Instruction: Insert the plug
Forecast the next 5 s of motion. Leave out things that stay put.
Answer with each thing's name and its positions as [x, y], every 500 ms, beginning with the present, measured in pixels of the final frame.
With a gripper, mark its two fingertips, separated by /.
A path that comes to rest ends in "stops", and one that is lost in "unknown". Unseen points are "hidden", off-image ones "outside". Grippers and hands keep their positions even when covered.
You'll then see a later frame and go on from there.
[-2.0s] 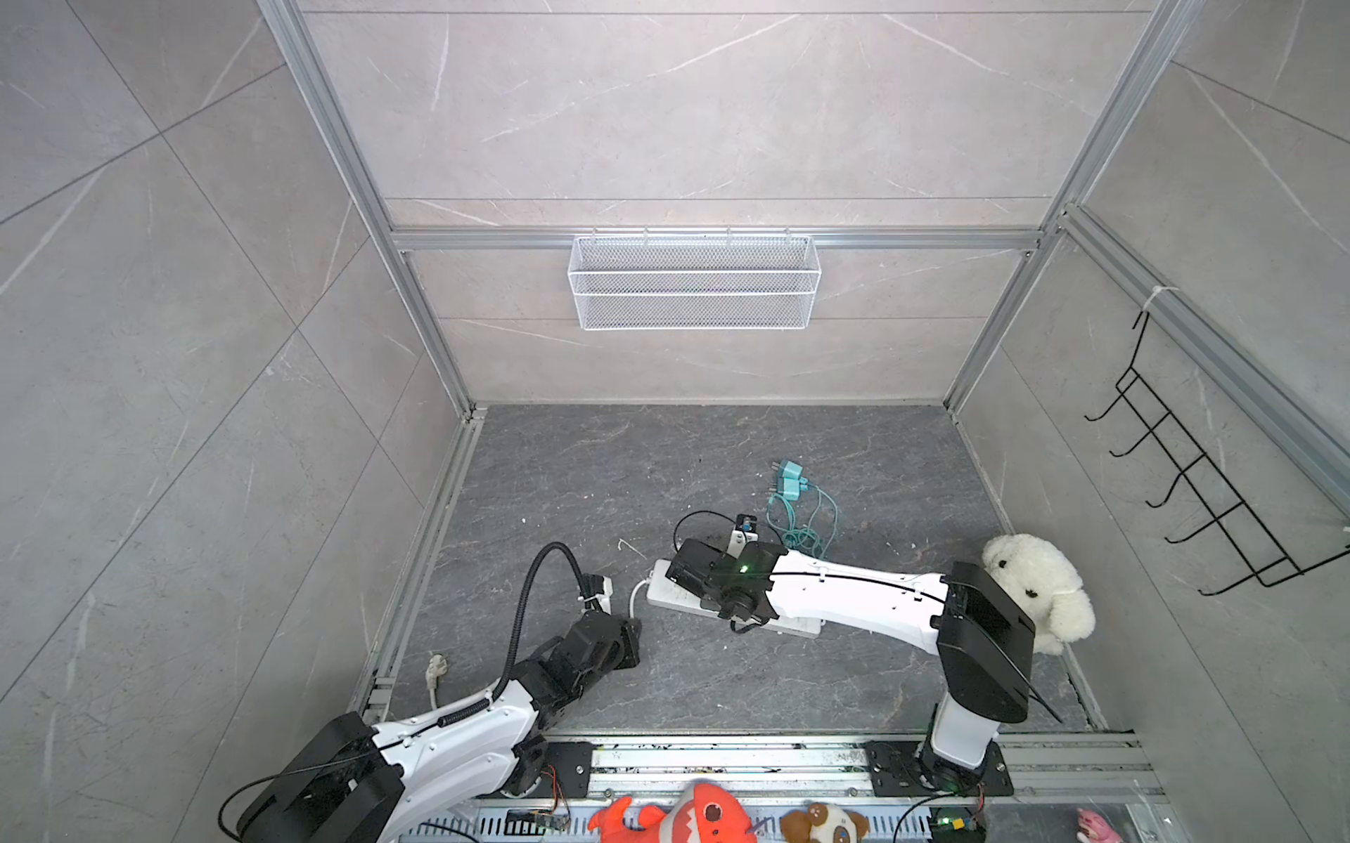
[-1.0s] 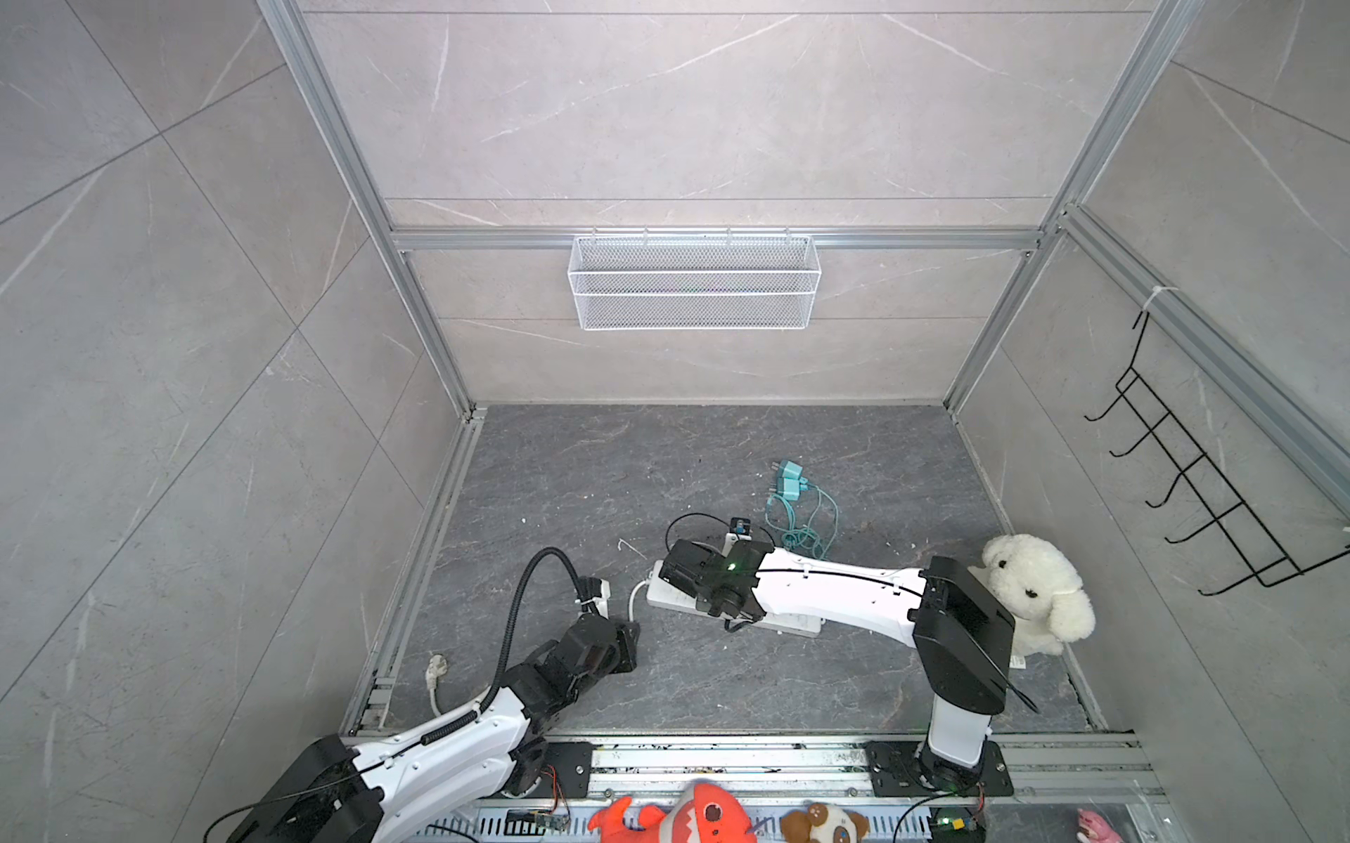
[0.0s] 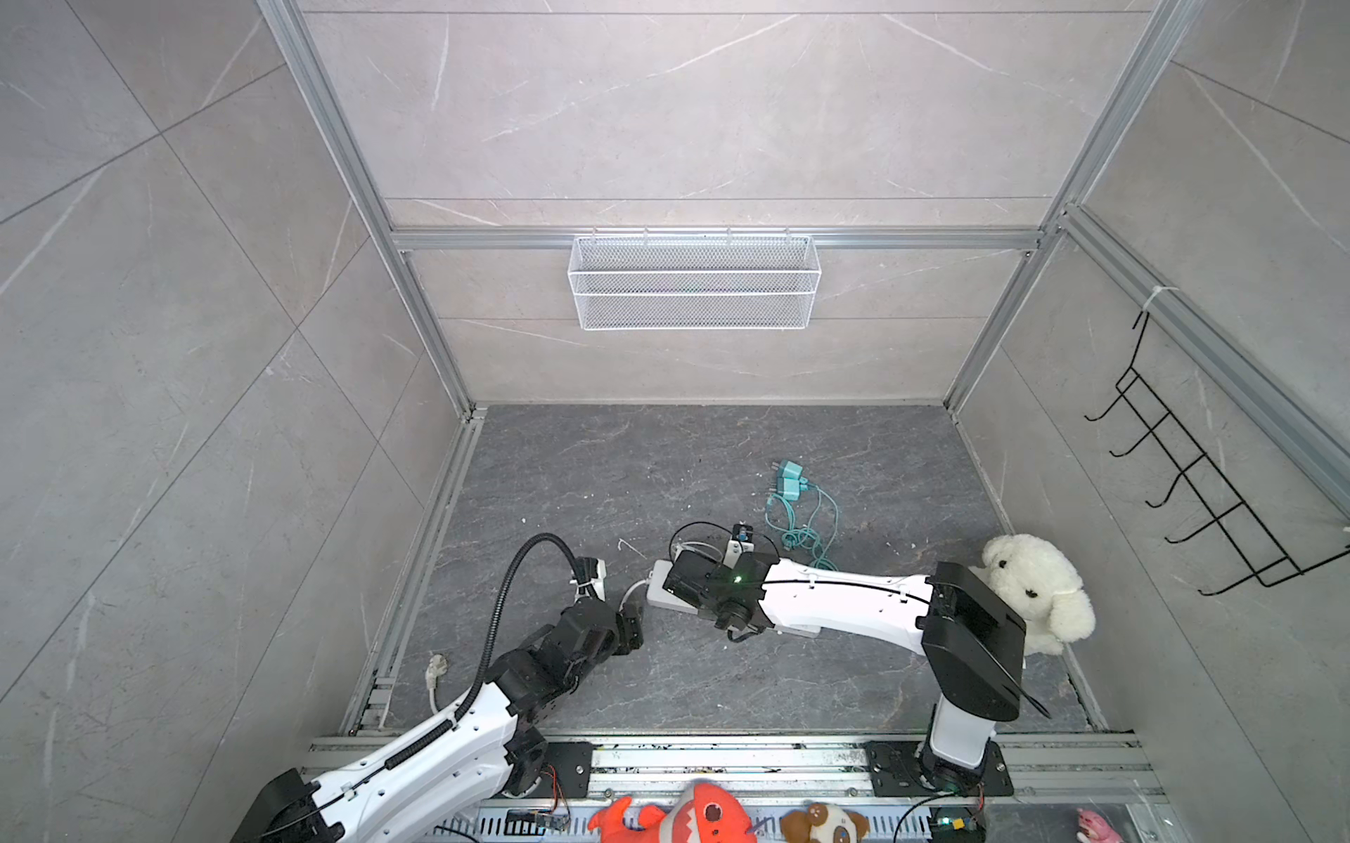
robot's left gripper: [602, 608]/[641, 605] [601, 587]/[648, 585] [580, 561]/[632, 554] [576, 508]/[628, 495] [670, 449]/[717, 449] [735, 472]/[776, 486] [739, 533]/[779, 552] [730, 546]/[771, 566] [730, 540]/[772, 559] [742, 518]/[784, 538] [733, 513]/[775, 532]
robot's right gripper: [723, 595]/[741, 598] [725, 603]/[752, 607] [753, 642]/[782, 644] [814, 594]/[848, 598] [848, 541]/[877, 550] [823, 494]/[841, 505] [782, 439]/[798, 445] [762, 450]/[780, 448] [774, 465]/[793, 462] [776, 471]/[797, 467] [780, 477]/[803, 474]

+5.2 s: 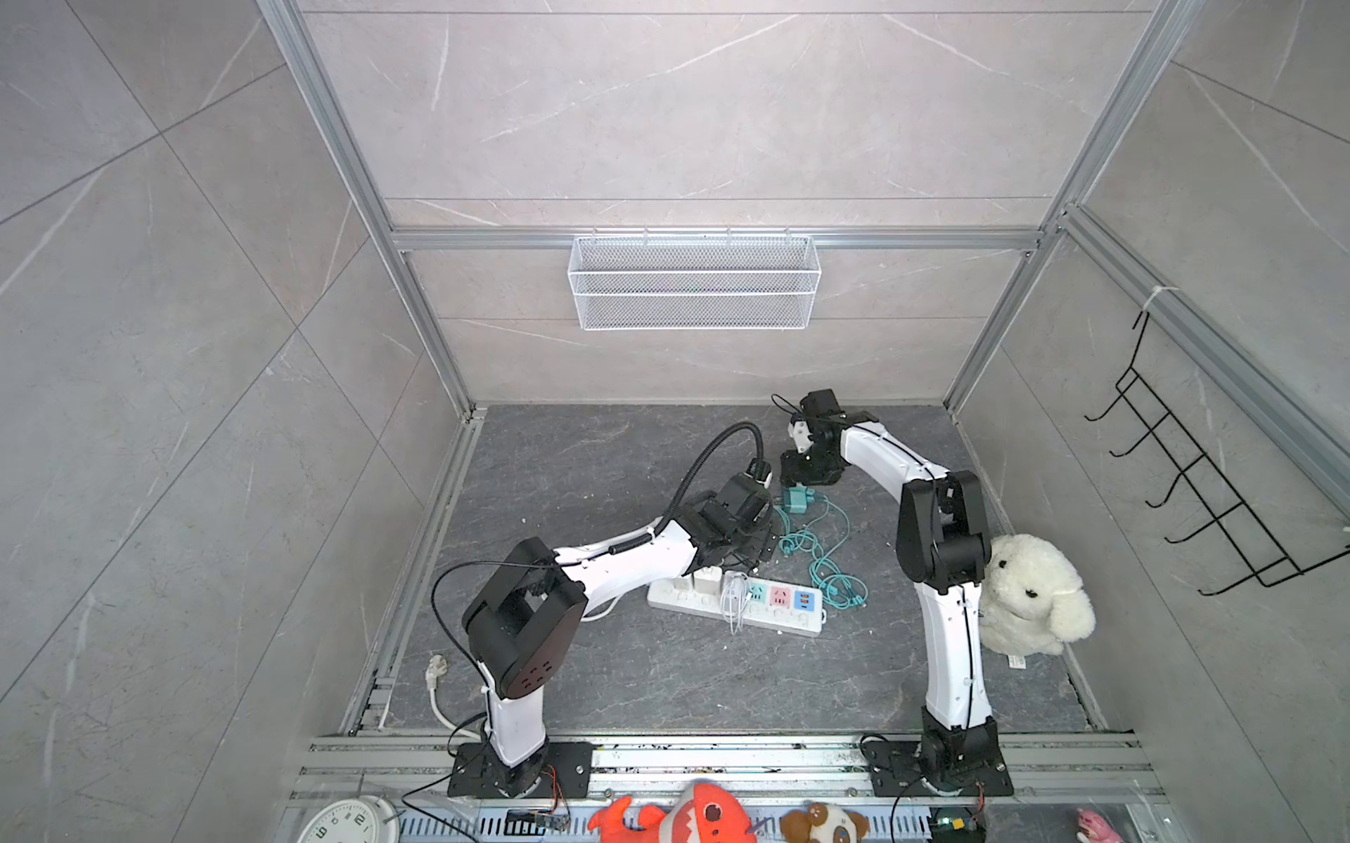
teal plug with cable: [795, 483] [795, 483] [795, 480] [795, 439] [781, 405] [716, 469] [759, 508] [770, 518] stops
robot's left gripper: [734, 513]/[775, 532] [736, 514]/[777, 532] [726, 509]/[766, 527] [695, 489]/[735, 510] [637, 499]/[682, 517] [628, 510]/[674, 527] [697, 525]/[732, 557] [725, 509]/[754, 551] [745, 503]/[767, 548] [751, 502]/[768, 541] [761, 502]/[774, 535]
robot's right gripper: [783, 482]/[808, 480] [787, 483]/[811, 484] [789, 483]/[810, 484] [813, 459]/[835, 459] [759, 388]/[781, 383] [710, 474]/[727, 464] [755, 513]/[773, 499] [766, 522]/[785, 508] stops

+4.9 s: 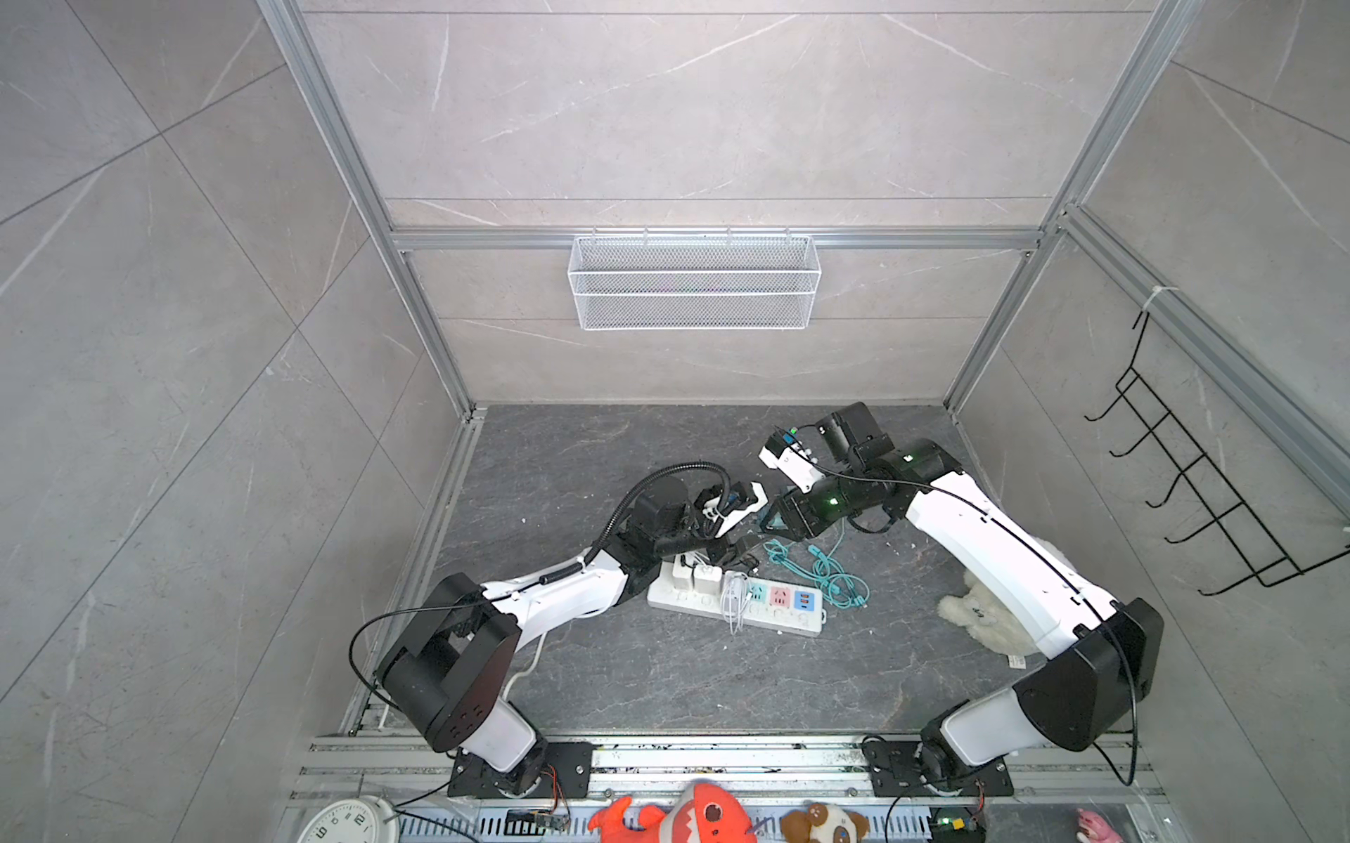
teal plug with cable: [774, 523] [774, 522] [774, 521] [774, 521] [774, 516] [776, 508] [779, 497] [784, 484] [789, 476] [778, 455] [763, 454]
robot's left gripper: [760, 500]/[774, 536] [768, 514]/[775, 534] [769, 517]/[775, 533] [769, 517]/[775, 532] [770, 514]/[776, 529] [771, 504]/[778, 518] [776, 499]/[783, 514] [777, 483]/[786, 496] [781, 477]/[792, 489] [773, 452]/[786, 462] [754, 469]/[766, 478]
robot's right gripper: [764, 528]/[783, 515] [764, 526]/[782, 513] [765, 526]/[783, 513] [765, 526]/[783, 513] [765, 523]/[783, 510] [765, 511]/[787, 499] [764, 502]/[787, 491] [805, 441]/[828, 443] [818, 467]/[834, 472] [847, 479]/[858, 484] [820, 414]/[823, 414]

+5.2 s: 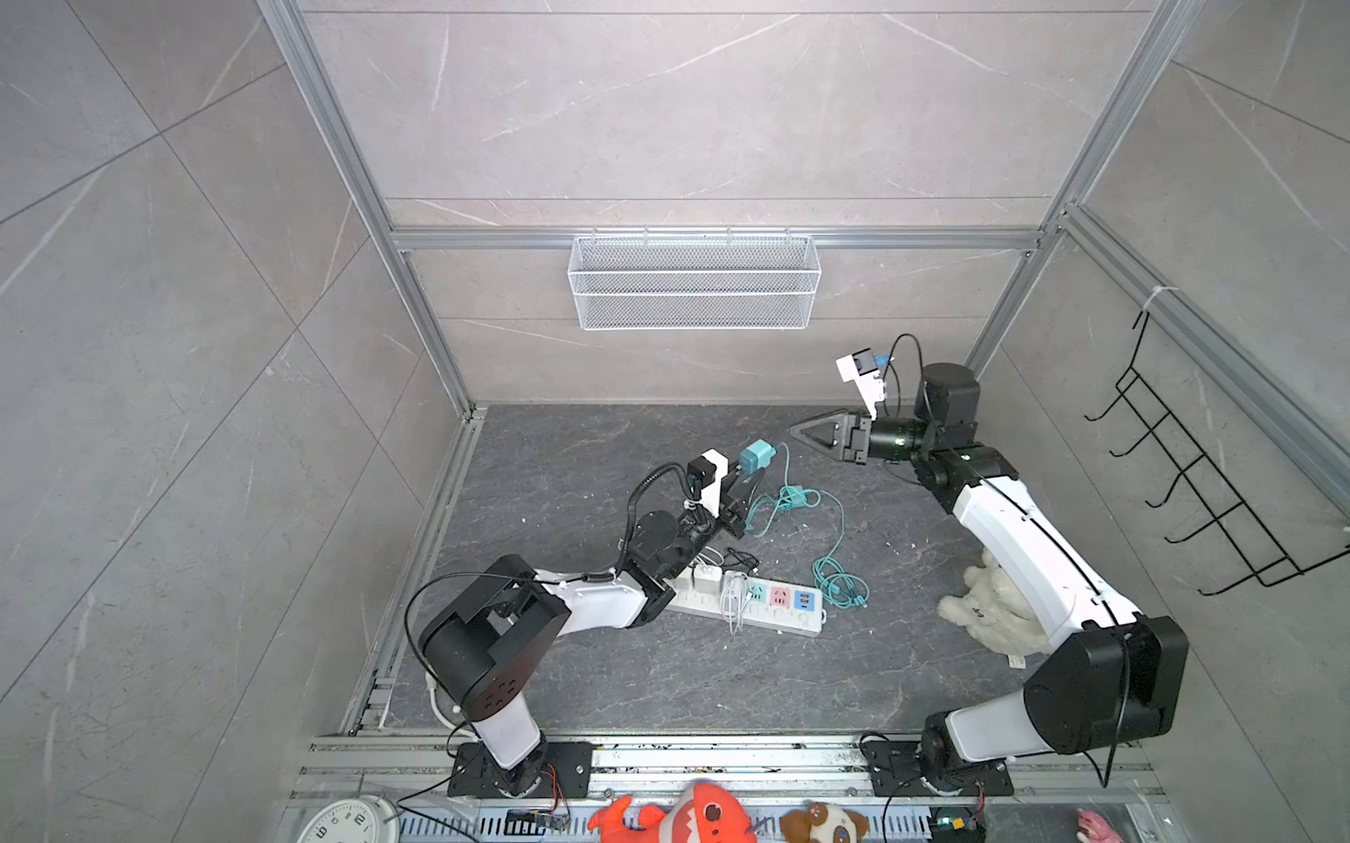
teal plug with cable: [757, 455] [738, 433] [728, 400] stops
robot's left gripper: [750, 460]/[762, 469] [734, 439]/[747, 446] [728, 398]/[737, 402] [730, 404]/[735, 410] stops
robot's right gripper: [790, 431]/[792, 428] [772, 478]/[773, 475] [771, 450]/[773, 449] [771, 441]/[773, 440] [741, 433]/[744, 433] [736, 414]/[737, 414] [735, 404]/[736, 404] stops

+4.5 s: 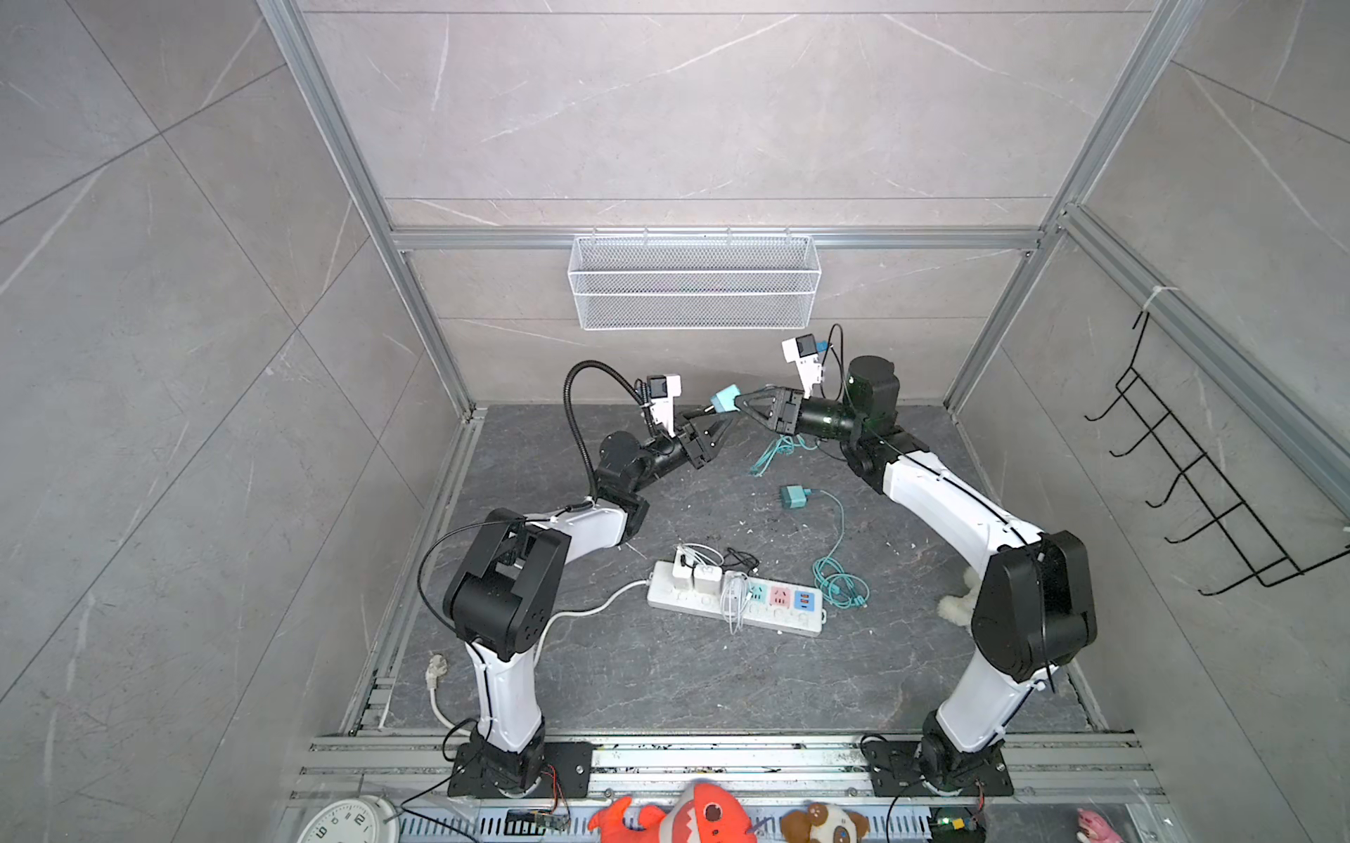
teal plug with cable: [726, 398] [730, 398] [737, 379] [733, 458] [780, 511] [807, 560] [794, 596] [762, 601] [749, 590] stops
robot's left gripper: [730, 409]/[738, 414] [727, 414]/[740, 420] [659, 436]/[685, 443] [612, 512]/[640, 516] [653, 586]/[677, 593] [683, 623]/[706, 628] [648, 623]/[667, 622] [648, 578]/[664, 574] [658, 546]/[672, 543] [663, 567]/[681, 565] [654, 593]/[675, 593]
robot's right gripper: [735, 401]/[739, 401] [739, 396]/[745, 396] [753, 361]/[765, 359] [718, 461]/[729, 454] [788, 524]/[800, 517] [817, 555]/[832, 552] [794, 597]/[808, 591] [762, 598]/[773, 590] [744, 587]/[755, 579] stops

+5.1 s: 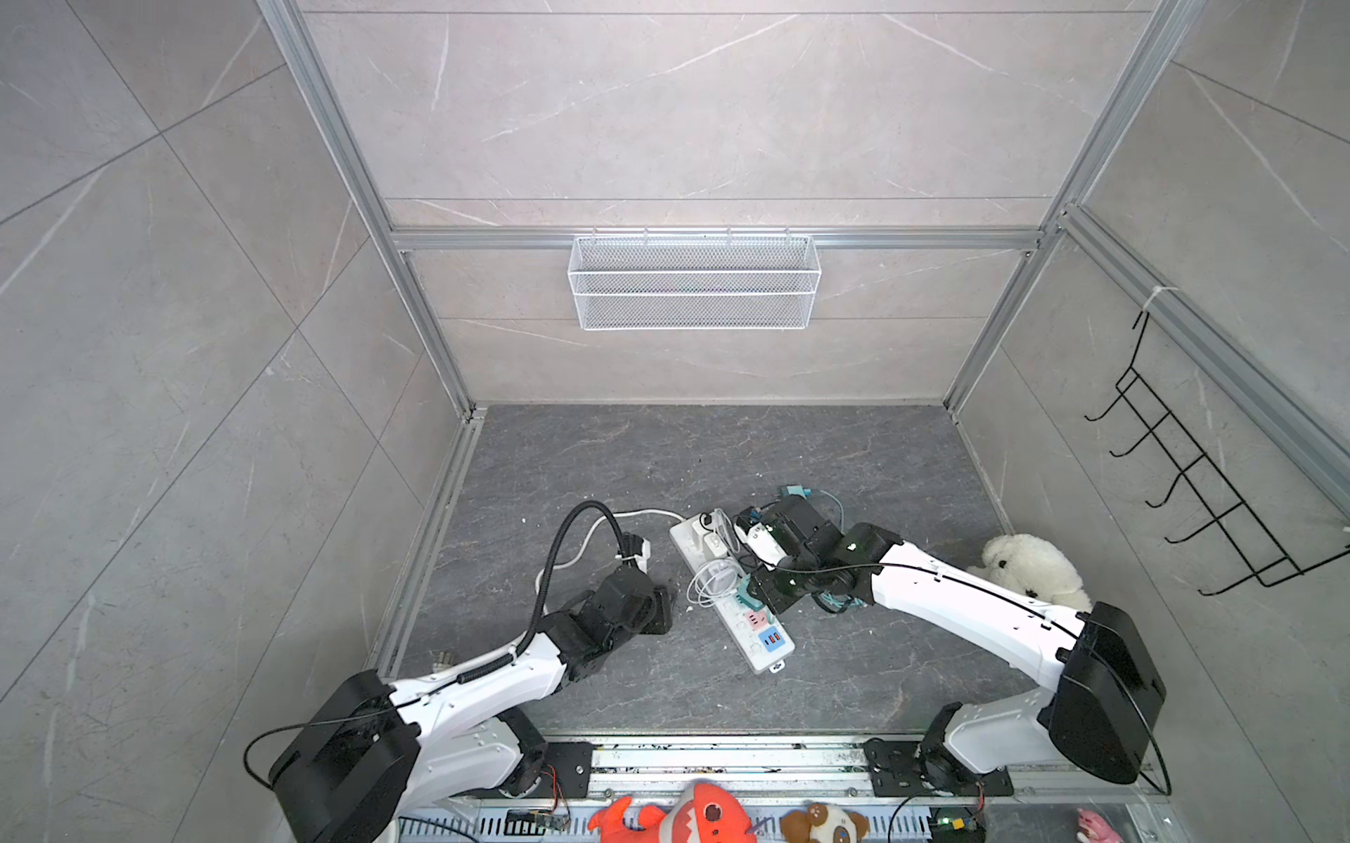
robot's left gripper: [654, 595]/[677, 595] [682, 615]/[710, 623] [691, 586]/[709, 588] [678, 566]/[687, 567] [664, 571]/[673, 572] stops

